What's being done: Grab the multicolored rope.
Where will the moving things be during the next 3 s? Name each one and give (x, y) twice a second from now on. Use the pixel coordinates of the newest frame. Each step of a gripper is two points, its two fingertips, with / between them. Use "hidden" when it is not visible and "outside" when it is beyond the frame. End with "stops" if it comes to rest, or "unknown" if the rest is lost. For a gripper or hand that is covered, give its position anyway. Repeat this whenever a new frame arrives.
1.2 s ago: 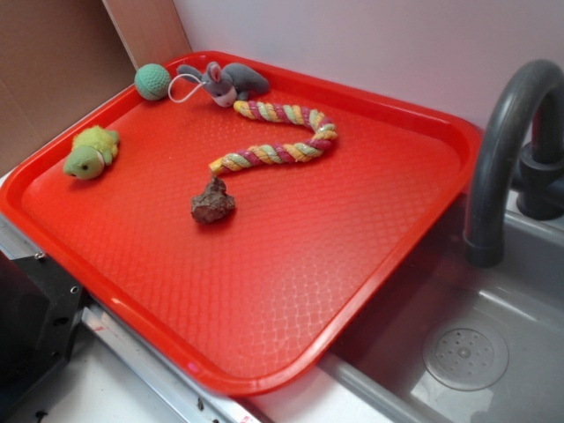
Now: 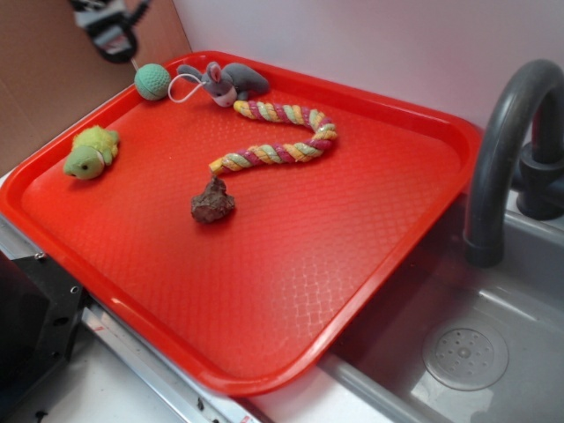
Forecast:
robot's right gripper: (122, 1)/(134, 47) (214, 43)/(230, 81) (253, 89)/(269, 129) (278, 135)/(287, 175) (282, 152)/(286, 188) (285, 159)/(286, 179) (266, 121)/(268, 139)

